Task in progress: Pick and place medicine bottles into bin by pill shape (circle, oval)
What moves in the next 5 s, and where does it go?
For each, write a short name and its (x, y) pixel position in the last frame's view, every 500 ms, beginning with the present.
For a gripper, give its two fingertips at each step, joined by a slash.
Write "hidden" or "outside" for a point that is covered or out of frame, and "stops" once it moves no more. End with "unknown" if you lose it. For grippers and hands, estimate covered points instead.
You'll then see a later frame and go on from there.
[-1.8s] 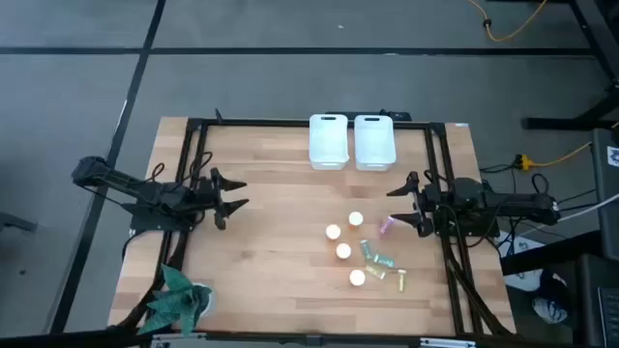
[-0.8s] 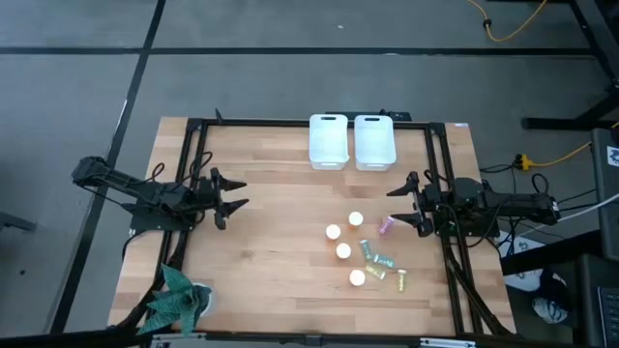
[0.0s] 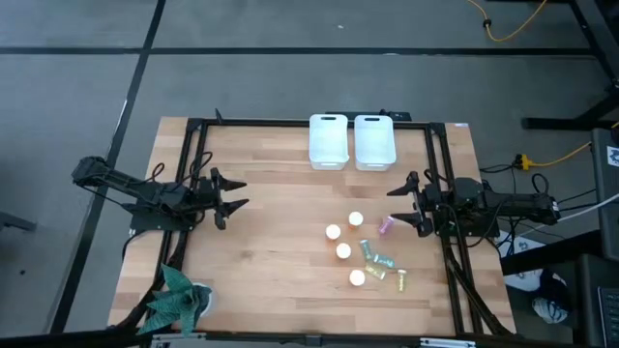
robot's right gripper: (391, 214)/(387, 194) (398, 192)/(395, 175) (396, 189)/(394, 173) (396, 190)/(395, 172) (392, 189)/(394, 171) (393, 190)/(392, 175) (397, 211)/(389, 196) (394, 212)/(388, 196) (389, 213)/(385, 198) (385, 222)/(381, 206) (384, 223)/(380, 206)

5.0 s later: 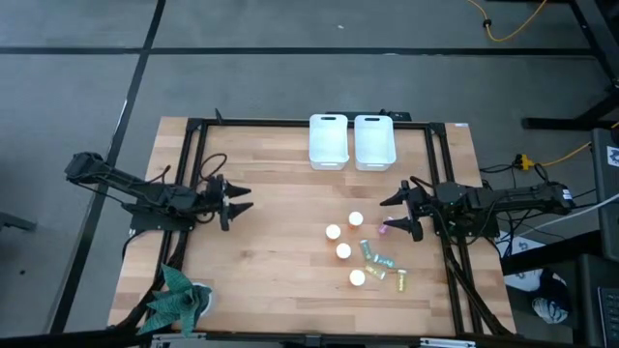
orange pill bottle with white cap: (333, 233) (333, 233) (333, 233) (333, 233) (333, 233) (333, 233) (333, 233) (333, 233) (335, 204) (331, 141) (331, 132)
robot's left gripper: (251, 192)/(254, 204) (249, 191)/(254, 202) (278, 196)/(281, 210) (314, 216)/(315, 231) (323, 226)/(326, 243) (325, 220)/(327, 238) (333, 225)/(334, 243) (335, 225)/(335, 240) (336, 196)/(340, 207) (329, 128)/(336, 136) (332, 130)/(338, 138)

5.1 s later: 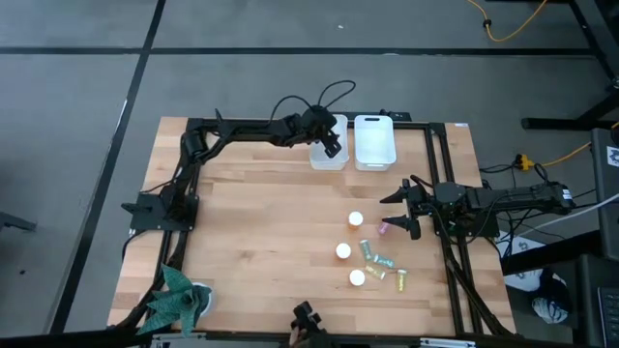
robot's left gripper: (332, 128)/(338, 136) (330, 128)/(336, 137) (331, 129)/(337, 138) (330, 126)/(338, 138) (337, 118)/(347, 131) (356, 157)/(361, 175) (353, 181)/(357, 200) stops
robot's right gripper: (382, 220)/(380, 203) (382, 220)/(380, 203) (382, 220)/(380, 203) (382, 220)/(380, 203) (382, 220)/(380, 203) (382, 220)/(380, 202) (383, 220)/(381, 203) (384, 224)/(384, 207) (391, 233)/(392, 215) (393, 234)/(394, 216) (382, 235)/(381, 217)

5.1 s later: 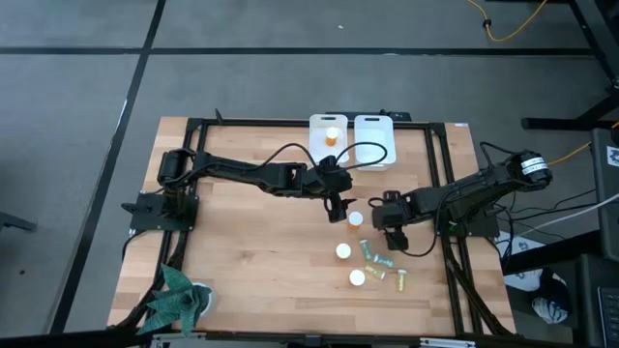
small pink vial: (386, 225) hidden (386, 225) (386, 225) hidden hidden hidden hidden hidden (362, 215) (358, 213)
robot's left gripper: (352, 181)/(356, 199) (352, 181)/(356, 199) (352, 181)/(356, 199) (352, 181)/(356, 199) (352, 181)/(356, 199) (352, 181)/(356, 199) (352, 181)/(356, 199) (352, 181)/(356, 199) (352, 181)/(356, 199) (355, 197)/(356, 215) (355, 201)/(357, 220)
robot's right gripper: (386, 234)/(384, 216) (376, 224)/(379, 209) (390, 216)/(387, 201) (398, 222)/(393, 208) (399, 222)/(394, 208) (391, 224)/(385, 210) (383, 227)/(379, 212) (382, 224)/(381, 217) (382, 227)/(383, 221) (371, 217)/(373, 211) (356, 219)/(357, 212)

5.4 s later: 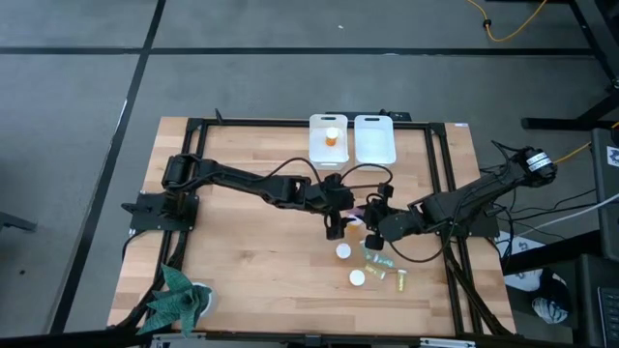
small pink vial: (355, 212) (355, 212) (355, 212) (356, 209) (354, 205) (352, 204) (342, 210) (332, 218) (331, 228) (333, 233) (339, 231)
robot's left gripper: (354, 202)/(356, 219) (355, 207)/(355, 214) (355, 208)/(355, 213) (356, 206)/(356, 211) (355, 202)/(356, 207) (352, 199)/(353, 204) (342, 209)/(343, 215) (327, 222)/(329, 229) (329, 232)/(330, 239) (333, 230)/(334, 237) (341, 227)/(341, 234)
robot's right gripper: (356, 215)/(357, 209) (356, 215)/(357, 209) (355, 216)/(357, 208) (354, 215)/(357, 206) (357, 213)/(359, 203) (364, 219)/(365, 205) (361, 228)/(360, 215) (343, 232)/(342, 217) (348, 239)/(344, 225) (349, 243)/(343, 219) (350, 244)/(343, 218)

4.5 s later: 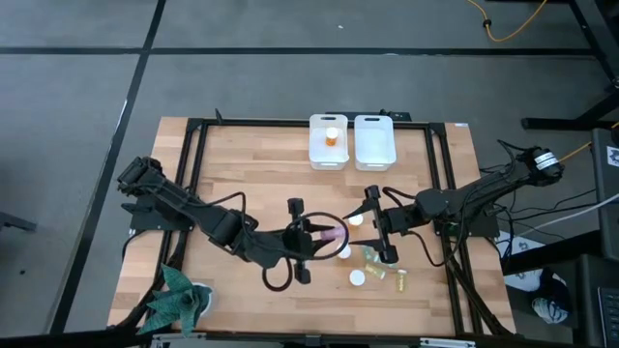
small pink vial: (333, 233) (339, 231) (342, 227) (342, 228) (341, 229) (346, 195) (364, 153) (379, 125) hidden hidden hidden
robot's left gripper: (333, 230)/(334, 237) (341, 227)/(341, 234) (341, 225)/(341, 232) (340, 226)/(341, 233) (340, 226)/(340, 234) (330, 210)/(335, 224) (316, 190)/(324, 202) (317, 179)/(324, 191) (317, 178)/(323, 190) (308, 173)/(313, 184) (297, 156)/(301, 167)
robot's right gripper: (349, 243)/(343, 219) (350, 244)/(343, 218) (348, 240)/(343, 217) (347, 236)/(344, 221) (346, 234)/(344, 223) (341, 213)/(342, 203) (359, 147)/(364, 140) (382, 133)/(388, 129) (382, 149)/(385, 144) (378, 153)/(381, 148) (381, 154)/(384, 148)

